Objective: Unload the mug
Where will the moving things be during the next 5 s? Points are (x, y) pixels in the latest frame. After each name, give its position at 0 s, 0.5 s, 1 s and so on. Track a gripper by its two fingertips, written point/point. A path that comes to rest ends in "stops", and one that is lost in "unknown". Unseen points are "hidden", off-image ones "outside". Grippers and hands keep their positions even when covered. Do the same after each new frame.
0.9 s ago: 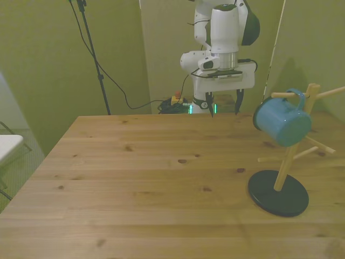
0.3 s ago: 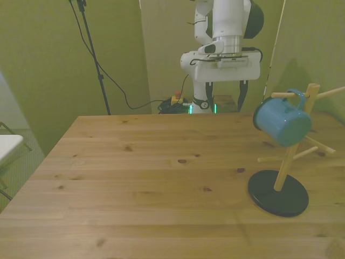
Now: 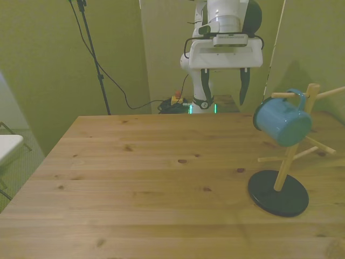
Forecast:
blue enamel mug: (282, 120) (282, 120) (282, 120) (282, 120) (282, 120) (284, 120) (285, 113) (280, 106) (230, 110) (186, 124) (167, 143)
gripper: (212, 104)/(240, 102) (220, 106)/(251, 104) (231, 117)/(264, 114) (239, 131)/(273, 127) (249, 130)/(281, 125) (259, 127)/(275, 124) (264, 120)/(271, 119) (262, 112)/(262, 112) (223, 115)/(223, 115) (151, 130)/(151, 130) (156, 144)/(156, 144)

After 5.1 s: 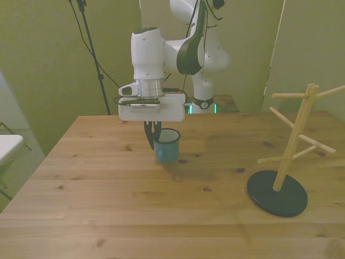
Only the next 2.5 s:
blue enamel mug: (167, 146) (167, 154) stops
gripper: (156, 146)/(156, 146) (156, 154)/(156, 154) (156, 156)/(156, 156) (156, 156)/(156, 156) (149, 136)/(160, 136) (189, 119)/(210, 115)

